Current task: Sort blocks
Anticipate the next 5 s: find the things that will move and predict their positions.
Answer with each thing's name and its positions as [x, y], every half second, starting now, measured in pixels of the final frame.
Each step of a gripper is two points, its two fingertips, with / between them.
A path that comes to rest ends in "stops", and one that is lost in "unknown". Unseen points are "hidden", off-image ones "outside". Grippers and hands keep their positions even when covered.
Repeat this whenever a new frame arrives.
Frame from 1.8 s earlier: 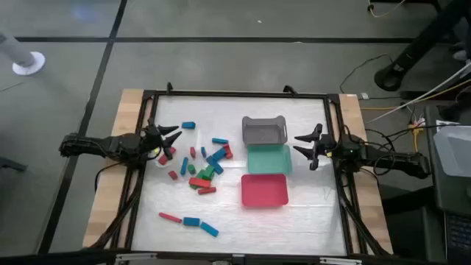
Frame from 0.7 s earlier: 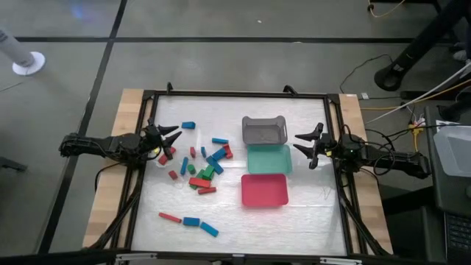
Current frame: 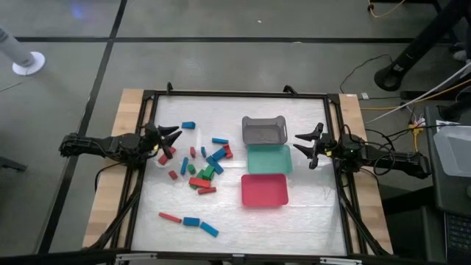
thin blue block: [203, 152] [203, 152] [203, 152] [203, 152] [203, 152] [203, 152] [203, 152] [212, 148] [222, 144] [240, 170] [250, 191]
robot's left gripper: [179, 128]/[181, 131] [182, 129]/[184, 133] [196, 125]/[198, 129] [198, 139]/[202, 140] [200, 145]/[204, 146] [200, 148]/[205, 149] [200, 149]/[204, 150] [201, 150]/[204, 150] [215, 145]/[216, 146] [240, 157]/[241, 158] [251, 190]/[251, 193]

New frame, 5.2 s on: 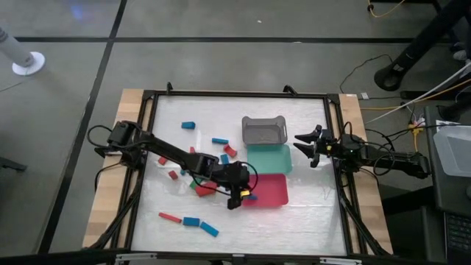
small red block: [193, 152] hidden [193, 152] hidden hidden hidden hidden [245, 145] [254, 160] [258, 167] [258, 168]
robot's left gripper: [251, 189]/[251, 194] [241, 171]/[244, 177] [193, 147]/[199, 150] [190, 150]/[196, 152] [189, 152]/[195, 154] [191, 150]/[193, 151] [202, 146]/[203, 147] [240, 141]/[241, 142] [256, 152]/[257, 155] [243, 146]/[244, 152] [208, 157]/[209, 163]

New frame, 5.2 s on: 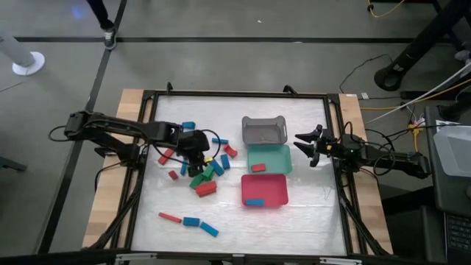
robot's left gripper: [204, 157]/[205, 163] [193, 160]/[194, 167] [193, 160]/[195, 166] [192, 162]/[193, 168] [191, 163]/[193, 170] [191, 163]/[193, 170] [191, 164]/[193, 170] [191, 164]/[193, 170] [191, 165]/[192, 171] [192, 165]/[193, 170] [220, 144]/[221, 149]

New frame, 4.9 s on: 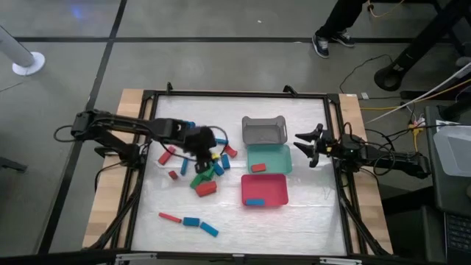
small green block: [213, 160] [241, 117] [253, 121] hidden [253, 127] stops
long blue block: [220, 141] [220, 141] [220, 141] [220, 141] [220, 141] [220, 141] [220, 141] [220, 141] [225, 147] [251, 171] [256, 190]
robot's left gripper: [212, 152]/[213, 156] [237, 107]/[239, 111] [250, 115]/[252, 118] [252, 132]/[255, 136] [241, 134]/[243, 138] [219, 130]/[220, 138] [218, 135]/[217, 143] [215, 140]/[215, 142] [219, 144]/[219, 145] [251, 176]/[251, 178] [254, 188]/[254, 191]
robot's right gripper: [294, 143]/[295, 136] [294, 142]/[296, 135] [295, 139]/[296, 134] [295, 139]/[296, 134] [295, 139]/[296, 134] [296, 135]/[297, 131] [296, 134]/[298, 131] [296, 134]/[298, 131] [298, 132]/[299, 128] [303, 130]/[305, 124] [289, 133]/[289, 124]

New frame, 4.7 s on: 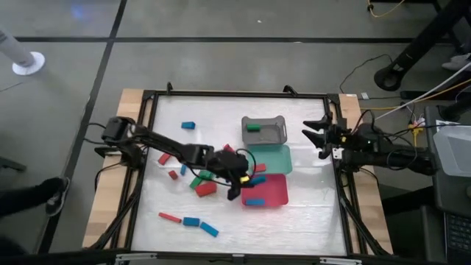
long blue block: [257, 180] [255, 196] stops
green arch block: [208, 173] [208, 173] [208, 173] [208, 173] [208, 173] [208, 173] [208, 173] [208, 173] [215, 171] [231, 154] [241, 144]
green cube: [201, 174] [201, 174] [201, 174] [201, 174] [201, 174] [201, 174] [201, 174] [201, 174] [220, 193] [233, 206] [233, 206]
robot's left gripper: [254, 184]/[254, 186] [253, 187]/[254, 192] [235, 187]/[237, 190] [208, 167]/[212, 169] [204, 168]/[209, 170] [207, 169]/[211, 172] [205, 170]/[209, 172] [205, 171]/[208, 174] [211, 172]/[211, 172] [237, 151]/[237, 151] [241, 143]/[241, 143]
robot's right gripper: [302, 131]/[303, 123] [277, 139]/[277, 130] [260, 151]/[259, 142] [260, 151]/[259, 142] [260, 151]/[259, 142] [260, 152]/[259, 143] [260, 152]/[259, 143] [260, 152]/[259, 143] [260, 152]/[259, 143] [260, 151]/[259, 142] [249, 145]/[249, 136]

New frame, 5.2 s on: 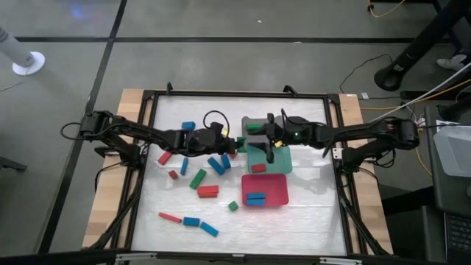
green arch block: [241, 145] [242, 147] [242, 148] [242, 148] [244, 140] [255, 124] [260, 125] [263, 130] stops
robot's left gripper: [242, 144]/[242, 144] [242, 147]/[242, 147] [242, 148]/[242, 148] [241, 147]/[243, 148] [238, 139]/[242, 141] [234, 149]/[237, 153] [238, 175]/[239, 182] [231, 201]/[232, 208] [233, 209]/[233, 216] [233, 203]/[235, 208] [230, 198]/[236, 207]
robot's right gripper: [247, 143]/[248, 134] [243, 147]/[243, 138] [242, 144]/[242, 139] [242, 143]/[242, 141] [244, 133]/[244, 131] [256, 120]/[257, 118] [262, 119]/[262, 117] [261, 123]/[264, 116] stops

